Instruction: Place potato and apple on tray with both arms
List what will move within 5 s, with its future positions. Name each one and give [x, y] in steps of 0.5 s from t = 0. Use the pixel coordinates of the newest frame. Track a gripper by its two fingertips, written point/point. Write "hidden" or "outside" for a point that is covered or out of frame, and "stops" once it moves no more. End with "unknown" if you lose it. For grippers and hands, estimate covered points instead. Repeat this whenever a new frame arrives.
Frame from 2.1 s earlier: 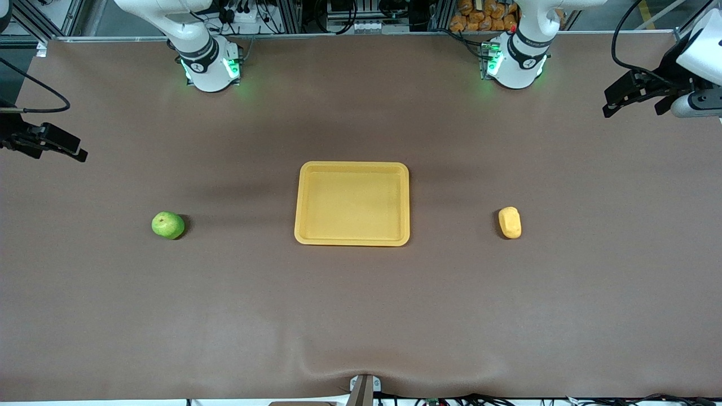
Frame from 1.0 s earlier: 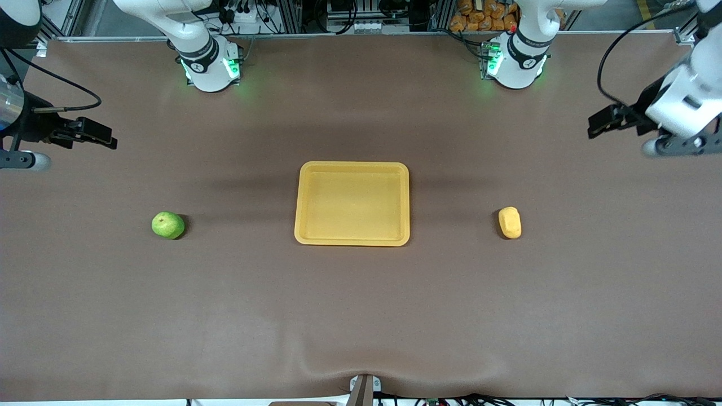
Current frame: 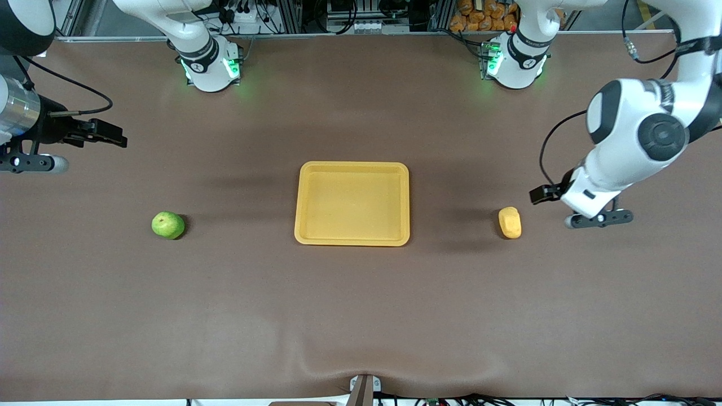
yellow potato: [510, 222] [510, 222] [510, 222] [510, 222] [510, 222] [508, 223] [496, 223] [469, 218] hidden hidden hidden
robot's left gripper: [539, 204]/[574, 200] [517, 218]/[549, 213] [511, 223]/[541, 219] [507, 229]/[534, 225] [505, 228]/[529, 224] [507, 228]/[522, 226] [493, 228]/[509, 229] [457, 220]/[474, 223] [416, 212]/[432, 216] [379, 204]/[395, 205] [382, 207]/[398, 207]
robot's right gripper: [85, 143]/[125, 143] [87, 143]/[126, 143] [96, 150]/[134, 150] [116, 167]/[151, 164] [124, 186]/[155, 175] [131, 208]/[158, 188] [136, 225]/[157, 199] [150, 231]/[164, 204] [159, 238]/[169, 211] [160, 239]/[168, 216] [166, 236]/[171, 213]

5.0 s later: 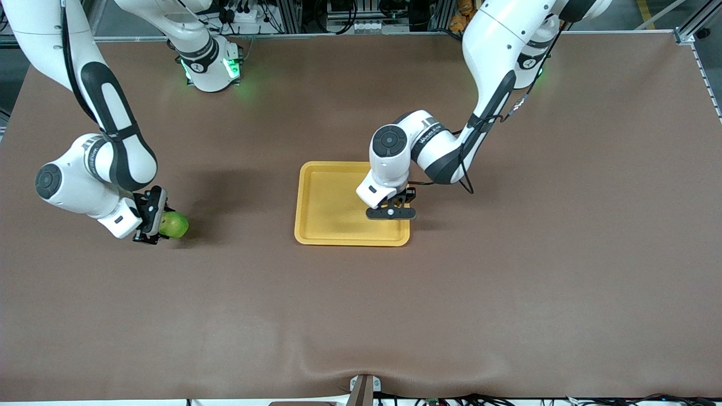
green apple: [173, 224] [205, 220] [238, 217] [275, 210] [309, 200] [320, 198] stops
robot's left gripper: [382, 207]/[398, 207] [384, 208]/[400, 208] [378, 211]/[408, 210] [406, 215]/[440, 208] [461, 207]/[500, 197] [524, 194]/[568, 185] [555, 171]/[602, 165] [579, 149]/[629, 143] [603, 124]/[656, 117] [602, 118]/[652, 115] [597, 117]/[647, 115]
robot's right gripper: [166, 236]/[171, 213] [183, 241]/[185, 216] [225, 231]/[227, 205] [283, 213]/[287, 190] [303, 210]/[307, 189] [312, 206]/[316, 184] [310, 209]/[316, 183] [287, 206]/[295, 177] [203, 186]/[223, 156] [102, 169]/[139, 145] [54, 136]/[96, 126]

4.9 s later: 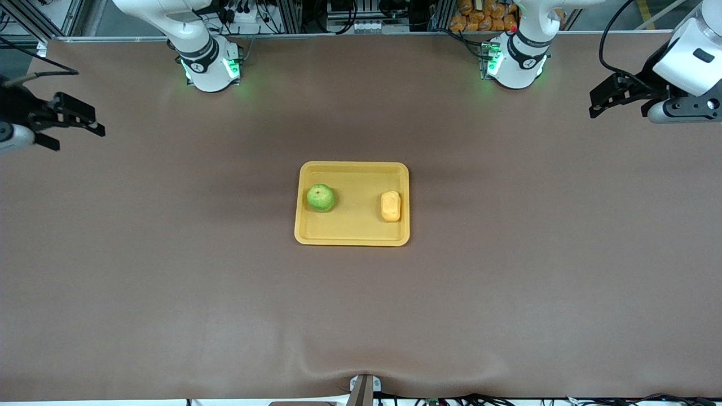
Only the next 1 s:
robot's right gripper: [62, 147]/[104, 133] [43, 126]/[85, 120] [37, 124]/[82, 123]

